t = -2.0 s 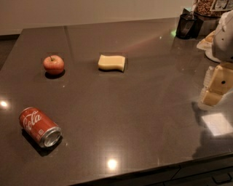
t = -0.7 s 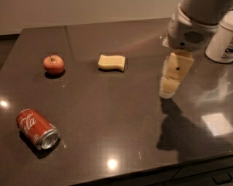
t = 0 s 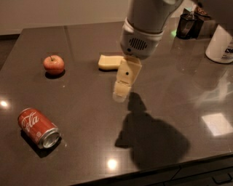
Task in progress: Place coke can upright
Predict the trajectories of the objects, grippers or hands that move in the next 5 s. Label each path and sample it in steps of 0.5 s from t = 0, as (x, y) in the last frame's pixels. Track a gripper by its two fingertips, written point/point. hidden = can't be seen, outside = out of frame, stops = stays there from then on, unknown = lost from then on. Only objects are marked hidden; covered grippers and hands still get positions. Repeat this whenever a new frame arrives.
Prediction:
robot gripper: (118, 100)/(130, 48) (94, 109)/(114, 57) (72, 115)/(99, 65) (53, 120)/(86, 73) (36, 127)/(73, 81) (26, 133)/(65, 86) (19, 137)/(60, 89) (18, 141)/(59, 93) (13, 145)/(58, 97) (22, 139)/(49, 109) (24, 135)/(44, 113)

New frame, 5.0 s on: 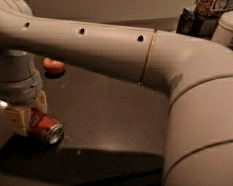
red coke can: (40, 124) (49, 112) (59, 103) (66, 96) (69, 94) (71, 93) (72, 96) (72, 100) (71, 106) (69, 113) (69, 116)
robot gripper: (24, 135)/(44, 113) (34, 121)/(50, 101) (45, 109)/(58, 91) (53, 100)/(62, 82) (57, 98)/(64, 77) (60, 98)/(65, 75) (63, 102)/(66, 76) (64, 109)/(65, 81) (64, 116)/(63, 87) (64, 122)/(61, 93) (64, 127)/(61, 97)

